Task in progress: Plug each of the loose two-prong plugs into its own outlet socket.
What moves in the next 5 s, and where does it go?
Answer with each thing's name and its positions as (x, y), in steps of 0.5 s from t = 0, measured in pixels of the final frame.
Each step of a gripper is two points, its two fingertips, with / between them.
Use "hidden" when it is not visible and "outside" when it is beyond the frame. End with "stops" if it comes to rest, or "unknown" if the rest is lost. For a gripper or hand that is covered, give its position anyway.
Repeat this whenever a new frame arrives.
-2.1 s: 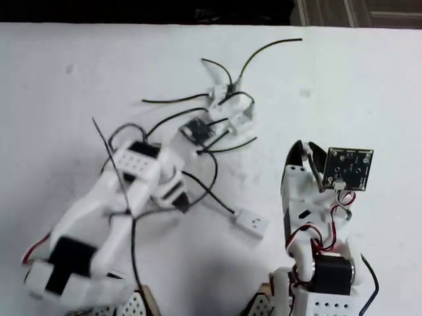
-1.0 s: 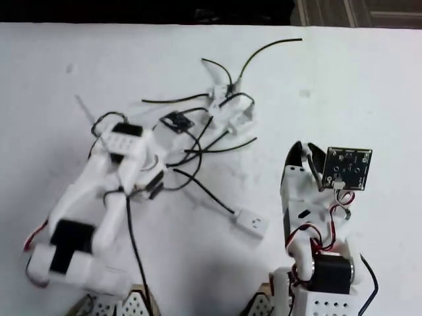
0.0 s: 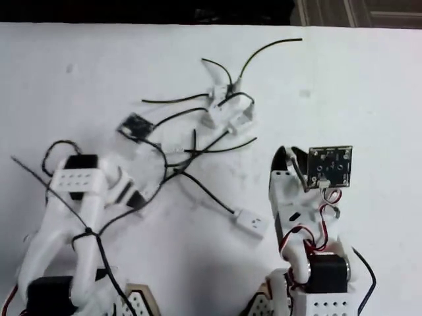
white outlet socket with curved black cord: (146, 200) (146, 200) (146, 200) (146, 200) (146, 200) (146, 199) (150, 196) (149, 197) (156, 189) (181, 170) (253, 136)
white plug with short black cord: (291, 157) (224, 177) (167, 188) (151, 197) (134, 205) (133, 203) (140, 199) (140, 201) (146, 194) (171, 171) (245, 132)
left gripper: (113, 183)/(142, 207) (65, 180)/(104, 184) (50, 211)/(85, 209) (54, 215)/(89, 214) (58, 220)/(93, 219) stops
right gripper: (283, 146)/(292, 146) (212, 169)/(222, 165) (158, 196)/(166, 188) (141, 204)/(150, 195) (125, 212)/(134, 201) (125, 209)/(135, 199) (133, 207)/(142, 196) (133, 208)/(143, 197) (137, 200)/(147, 190) (162, 168)/(171, 161) (235, 130)/(248, 125)

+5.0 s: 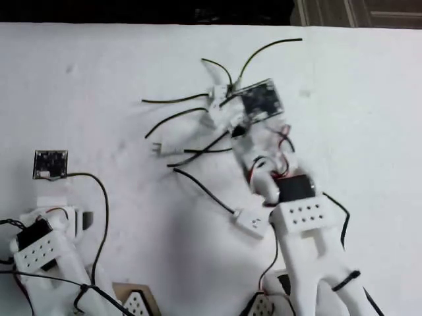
white outlet socket with curved black cord: (253, 136) (288, 132) (290, 132) (287, 135) stops
white plug with short black cord: (245, 132) (274, 128) (273, 129) (274, 133) stops
white plug with long black cord: (171, 149) (171, 149) (171, 149) (171, 149) (171, 149) (171, 147) (171, 146) (184, 159) (200, 174) (213, 186) hidden
right gripper: (235, 130)/(248, 125) (266, 128)/(280, 124) (266, 133)/(289, 129) (263, 142)/(295, 136) (229, 166)/(257, 151) (224, 162)/(247, 144) (220, 158)/(238, 136) (235, 166)/(257, 145) (255, 178)/(283, 158) (266, 191)/(299, 172) (244, 209)/(273, 189)

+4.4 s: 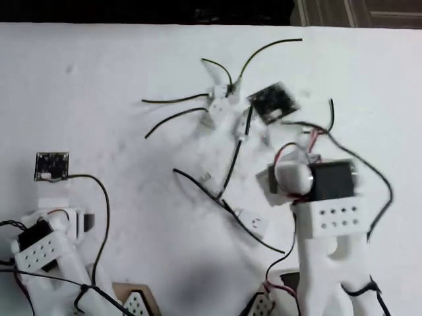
white plug with long black cord: (213, 186) hidden hidden hidden (224, 187) (224, 186) (224, 186) (224, 187) (224, 187) (224, 188) (220, 184)
white outlet socket with inserted plug and black cords: (245, 125) (245, 125) (245, 124) (246, 124) (246, 123) (247, 120) (249, 111) (249, 109) stops
right gripper: (270, 188)/(304, 169) (249, 206)/(278, 185) (227, 224)/(252, 202) (219, 232)/(242, 209) (220, 235)/(243, 211) (222, 230)/(238, 202) (238, 221)/(244, 188) (220, 212)/(226, 176) (211, 204)/(219, 170) (224, 200)/(227, 171) (224, 202)/(222, 170)

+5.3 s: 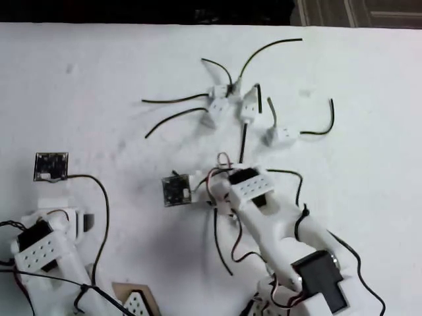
white plug with long black cord: (218, 182) (194, 188) (191, 195) (189, 193) (199, 181) (226, 169) (246, 176) (266, 182) (274, 185) (274, 184) (269, 188)
white outlet socket with straight black cord: (247, 228) (236, 237) (222, 253) (223, 252) (226, 249) stops
right gripper: (224, 203)/(220, 169) (206, 206)/(202, 169) (191, 207)/(185, 169) (187, 203)/(192, 174) (194, 187)/(208, 176) (220, 171)/(234, 165) (240, 176)/(254, 168) (260, 182)/(274, 171) (270, 190)/(278, 175) (272, 193)/(274, 176) (269, 197)/(270, 180)

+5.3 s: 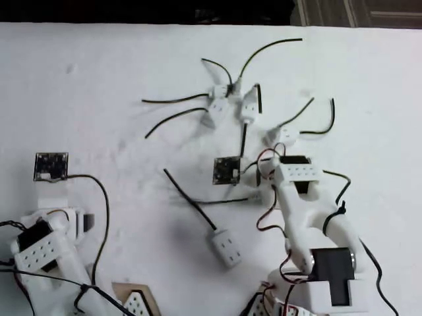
white plug with long black cord: (263, 196) (253, 201) (253, 202) (250, 206) (241, 171) (223, 178) (205, 185) (195, 194) (193, 197) (193, 201) (195, 209)
left gripper: (59, 221)/(94, 220) (59, 221)/(94, 220) (59, 221)/(94, 220) (59, 221)/(94, 220) (61, 190)/(100, 185) (89, 171)/(130, 170) (117, 151)/(160, 154) (148, 173)/(187, 196) (134, 164)/(176, 178) (133, 162)/(174, 176) (151, 172)/(188, 196)
right gripper: (263, 204)/(264, 188) (253, 209)/(257, 193) (251, 210)/(255, 194) (245, 213)/(253, 198) (235, 177)/(246, 171) (214, 179)/(226, 174) (194, 181)/(206, 176) (185, 192)/(196, 186) (183, 195)/(195, 189) (183, 200)/(194, 193) (183, 209)/(194, 200)

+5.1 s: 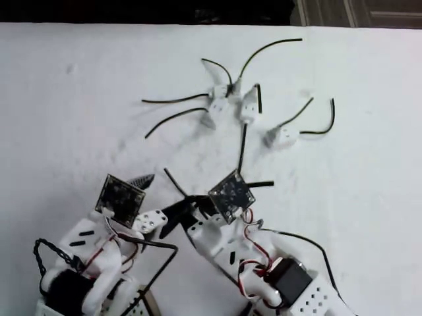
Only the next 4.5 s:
white plug with long black cord: (195, 210) (224, 191) (279, 153) (297, 149) (297, 149) (297, 149) (297, 149) (296, 149) (280, 156) (240, 171)
white outlet socket with straight black cord: (227, 248) (227, 248) (227, 248) (227, 248) (221, 240) (193, 203) (168, 170) (137, 150) (146, 170) (156, 172)
left gripper: (154, 174)/(191, 199) (154, 173)/(188, 199) (161, 178)/(184, 208) (184, 199)/(186, 236) (196, 201)/(196, 229) (192, 199)/(191, 213) (152, 172)/(156, 184) (109, 165)/(116, 173) (108, 192)/(116, 198) (103, 197)/(113, 202)
right gripper: (183, 211)/(194, 201) (212, 187)/(223, 181) (270, 142)/(281, 143) (289, 136)/(299, 138) (289, 136)/(299, 138) (289, 136)/(299, 138) (289, 136)/(299, 138) (288, 136)/(299, 138) (271, 144)/(282, 145) (230, 163)/(241, 159)

